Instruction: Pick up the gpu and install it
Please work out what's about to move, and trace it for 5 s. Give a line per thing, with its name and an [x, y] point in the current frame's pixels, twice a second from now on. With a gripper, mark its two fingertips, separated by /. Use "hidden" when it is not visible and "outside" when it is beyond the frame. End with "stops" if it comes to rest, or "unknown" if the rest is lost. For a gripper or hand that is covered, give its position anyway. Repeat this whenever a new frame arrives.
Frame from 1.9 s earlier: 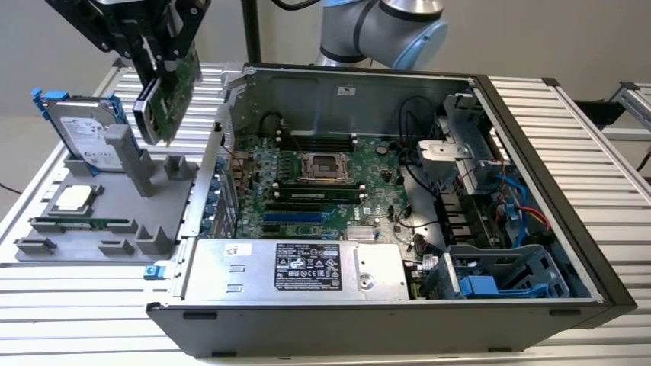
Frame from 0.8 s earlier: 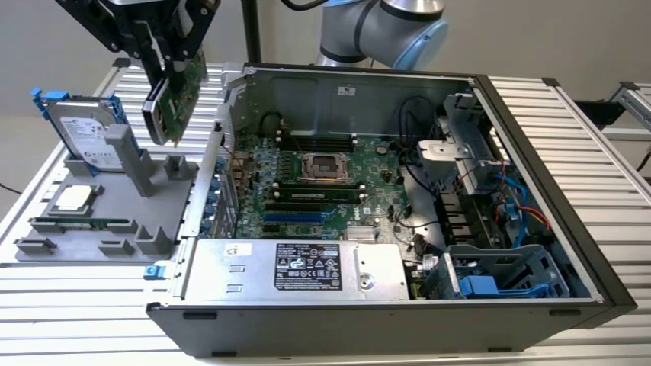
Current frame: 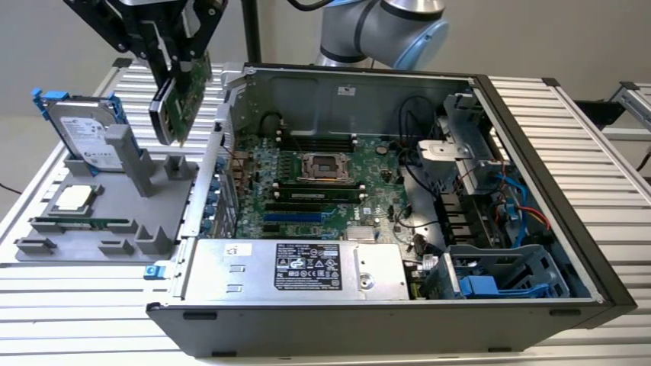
graphics card: [182, 96] [186, 96] [189, 97] [192, 97] [195, 97] [199, 97] [202, 97] [206, 98] [209, 98] [213, 98] [216, 98]
gripper: [175, 88]/[175, 88] [179, 88]/[179, 88] [183, 88]/[183, 88] [187, 88]/[187, 88] [190, 88]/[190, 88] [194, 88]/[194, 88] [197, 88]/[197, 88] [200, 89]/[200, 89] [204, 89]/[204, 89] [208, 89]/[208, 89] [212, 89]/[212, 89]

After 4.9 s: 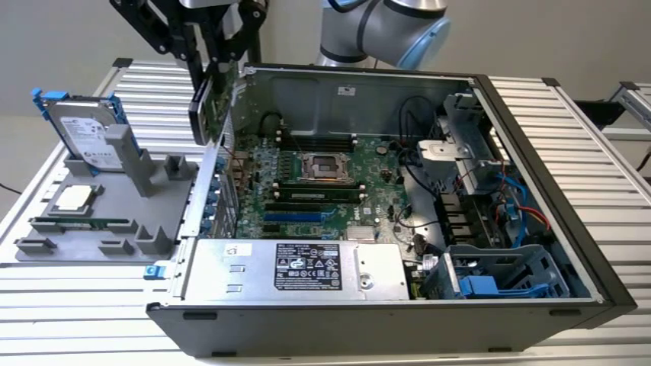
graphics card: [216, 98] [219, 98] [222, 98] [225, 99] [227, 99] [229, 99] [231, 99] [232, 99] [235, 99] [238, 99] [241, 99]
gripper: [211, 89]/[211, 89] [214, 89]/[214, 89] [218, 89]/[218, 89] [221, 89]/[221, 89] [224, 89]/[224, 89] [226, 89]/[226, 89] [227, 89]/[227, 89] [229, 89]/[229, 89] [232, 89]/[232, 89] [235, 90]/[235, 90] [238, 90]/[238, 90]

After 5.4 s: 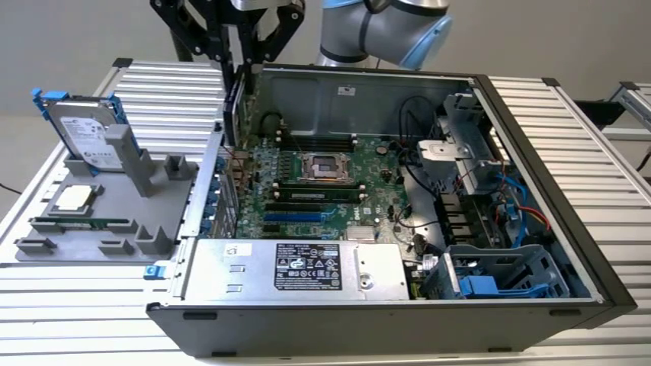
graphics card: [243, 100] [247, 100] [252, 100] [256, 100] [260, 101] [266, 101] [272, 101] [277, 101] [282, 102] [287, 102] [291, 102]
gripper: [241, 90]/[241, 90] [246, 90]/[246, 90] [250, 90]/[250, 90] [255, 90]/[255, 90] [260, 90]/[260, 90] [266, 90]/[266, 90] [271, 90]/[271, 90] [276, 91]/[276, 91] [282, 91]/[282, 91] [287, 91]/[287, 91] [292, 91]/[292, 91]

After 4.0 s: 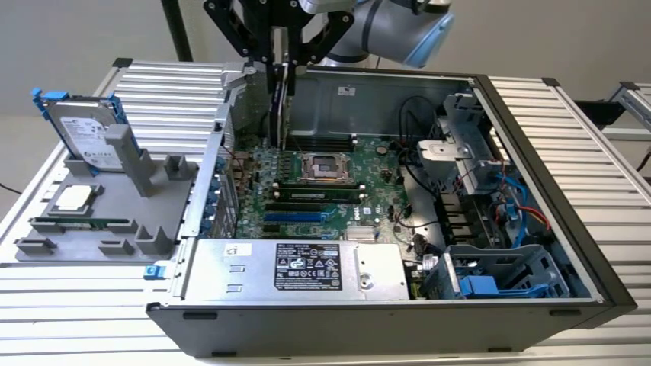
graphics card: [282, 102] [287, 102] [291, 102] [296, 102] [299, 102] [301, 102] [303, 102] [305, 103] stops
gripper: [282, 91]/[282, 91] [287, 91]/[287, 91] [292, 91]/[292, 91] [296, 91]/[296, 91] [301, 91]/[301, 91] [303, 91]/[303, 91] [304, 91]/[304, 91] [305, 91]/[305, 91] stops

